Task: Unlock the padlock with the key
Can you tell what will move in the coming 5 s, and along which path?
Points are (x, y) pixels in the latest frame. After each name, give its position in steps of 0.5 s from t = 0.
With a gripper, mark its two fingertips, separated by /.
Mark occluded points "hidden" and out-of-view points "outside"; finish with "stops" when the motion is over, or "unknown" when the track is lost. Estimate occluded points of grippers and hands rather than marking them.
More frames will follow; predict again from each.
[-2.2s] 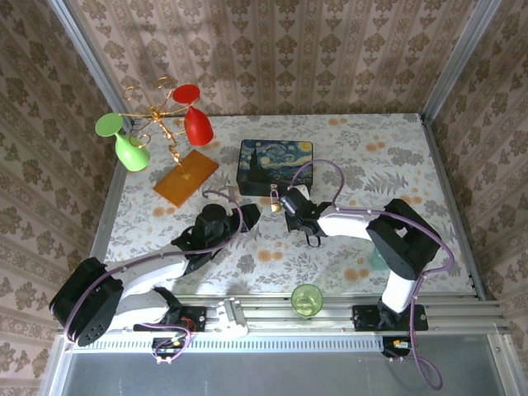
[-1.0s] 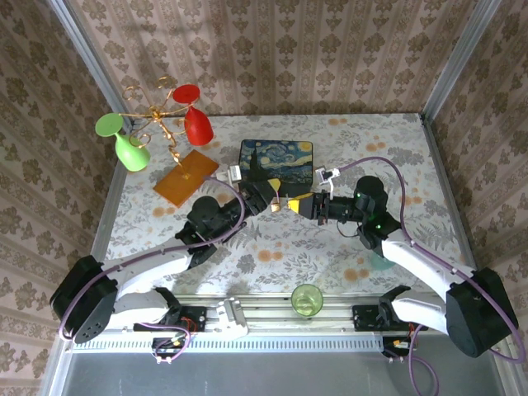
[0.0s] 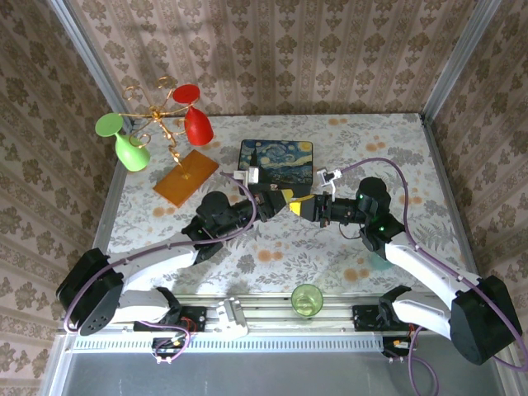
small silver key: (288, 205) (283, 205) (277, 205) (277, 204) (275, 205) (275, 205) (275, 205) (280, 207) (289, 215) (298, 224) (301, 227)
robot's left gripper: (291, 192)/(292, 192) (282, 191)/(282, 191) (279, 186)/(279, 186) (280, 187)/(280, 187) (277, 186)/(278, 186) (276, 187)/(276, 187) (276, 188)/(276, 188) (267, 191)/(279, 190) (258, 202)/(275, 199) (266, 205)/(284, 203) (270, 201)/(284, 199)
robot's right gripper: (290, 206)/(290, 206) (289, 205)/(291, 201) (279, 202)/(281, 200) (279, 198)/(279, 198) (275, 200)/(275, 199) (276, 201)/(276, 200) (277, 201)/(277, 201) (282, 205)/(283, 205) (298, 220)/(299, 220) (304, 224)/(304, 224) (305, 227)/(305, 227)

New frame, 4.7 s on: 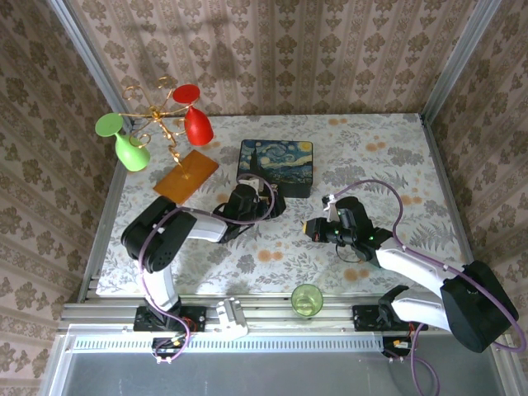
small brass padlock: (276, 200) (277, 200) (279, 200) (281, 200) (283, 199) (285, 198) (288, 196) (285, 198) stops
small silver key: (302, 227) (301, 226) (300, 226) (298, 224) (296, 216) (294, 210) (292, 205) (294, 211) stops
robot's left gripper: (268, 204)/(284, 201) (273, 200)/(285, 199) (276, 201)/(282, 200) (281, 200)/(282, 200) (283, 197)/(283, 197) (284, 196)/(284, 195) (286, 194)/(286, 194) (284, 196)/(284, 196) (284, 198)/(284, 197) stops
robot's right gripper: (305, 226)/(305, 226) (305, 227)/(306, 227) (304, 226)/(305, 226) (299, 225)/(299, 225) (297, 215)/(297, 216) (295, 210)/(295, 210) (293, 206)/(293, 206) (296, 212)/(296, 213) stops

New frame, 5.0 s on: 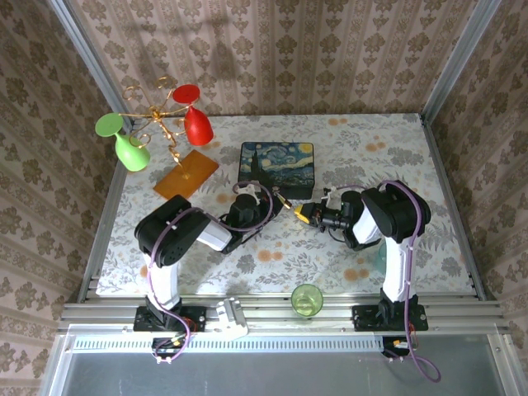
Starry Night tin box: (276, 170) (277, 170) (277, 170) (277, 169) (277, 168) (276, 167) (279, 163) stops
small brass padlock: (284, 201) (284, 201) (284, 201) (284, 201) (285, 199) (285, 197) (289, 194) stops
small silver key: (293, 210) (294, 210) (294, 210) (295, 210) (297, 209) (299, 209) (299, 208) (299, 204) stops
robot's left gripper: (283, 200)/(283, 200) (279, 204)/(281, 203) (281, 203)/(288, 200) (283, 201)/(293, 198) (286, 199)/(288, 199) (286, 197)/(288, 197) (289, 193)/(291, 193) stops
robot's right gripper: (296, 210)/(296, 210) (296, 211)/(296, 211) (296, 211)/(296, 211) (297, 211)/(297, 212) (299, 212)/(299, 212) (302, 209)/(302, 209) (301, 209)/(301, 209) (302, 205)/(302, 205) stops

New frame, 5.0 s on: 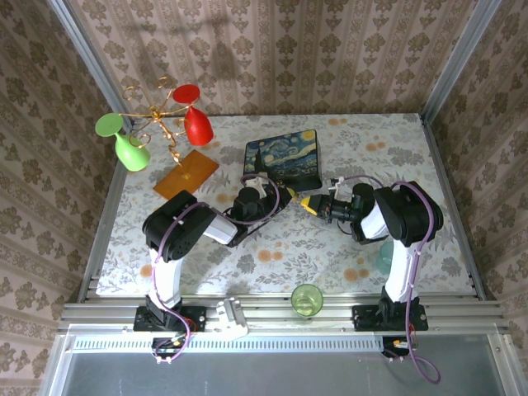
Starry Night tin box: (283, 162) (282, 161) (285, 165) (287, 166) (289, 166) (290, 165) (291, 163) (292, 160) (299, 165) (295, 167) (293, 168)
translucent teal cup: (392, 258) (392, 258) (392, 258) (392, 258) (392, 258) (392, 258) (392, 258) (392, 258) (393, 263) (396, 271) (397, 273)
robot's right gripper: (302, 201)/(302, 202) (300, 201)/(300, 201) (303, 197)/(303, 198) (301, 197)/(301, 197) (303, 196)/(303, 196) (304, 197)/(304, 197) (303, 198)/(303, 199) (305, 190)/(305, 190) (310, 205)/(310, 206) (304, 216)/(304, 216) (302, 202)/(303, 202)

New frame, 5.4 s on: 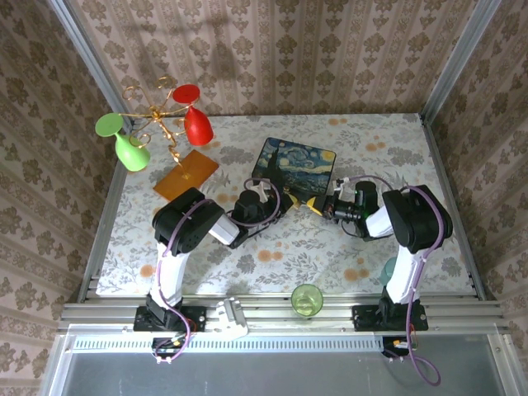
small brass padlock: (293, 199) (293, 201) (295, 199) (297, 198) (299, 196) (299, 196) (299, 196) (300, 196) (301, 195) (298, 187) (298, 174)
small silver key: (305, 203) (307, 207) (305, 206) (305, 205) (309, 205) (309, 204) (310, 203) (310, 202) (308, 199) (306, 190) (306, 177)
robot's left gripper: (295, 200)/(296, 199) (295, 200)/(295, 199) (297, 199)/(297, 198) (298, 199)/(298, 198) (301, 195)/(302, 194) (301, 195)/(302, 194) (301, 195)/(301, 194) (302, 195)/(302, 194) (303, 194)/(304, 193) (301, 186)/(301, 185) (300, 173)/(300, 171)
robot's right gripper: (308, 202)/(309, 202) (309, 209)/(309, 209) (305, 209)/(305, 210) (311, 203)/(311, 203) (311, 206)/(311, 206) (312, 204)/(312, 204) (313, 203)/(313, 203) (313, 202)/(313, 202) (311, 199)/(311, 199) (309, 189)/(309, 189) (307, 175)/(307, 175)

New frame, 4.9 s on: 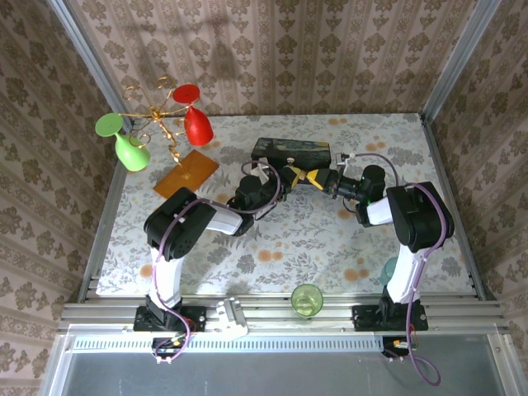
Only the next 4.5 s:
Starry Night tin box: (291, 161) (290, 164) (290, 167) (295, 168) (297, 170) (299, 172) stops
small brass padlock: (298, 172) (296, 183) (295, 194) (298, 197) (300, 199) (301, 201) (302, 202) (304, 204) (302, 204) (300, 205)
small silver key: (306, 176) (304, 187) (301, 198) (304, 200) (306, 202) (308, 203) (311, 205) (312, 207) (310, 209) (308, 211)
robot's left gripper: (300, 172)/(300, 171) (295, 185)/(296, 184) (296, 193)/(297, 192) (299, 196)/(299, 195) (302, 199)/(302, 198) stops
robot's right gripper: (308, 174)/(308, 175) (301, 186)/(302, 187) (302, 195)/(304, 200) (305, 198)/(307, 202) (308, 198)/(309, 201) (311, 201)/(312, 203) (313, 203)/(313, 204) (313, 206)/(313, 206) (313, 206)/(315, 210) (309, 211)/(317, 210)

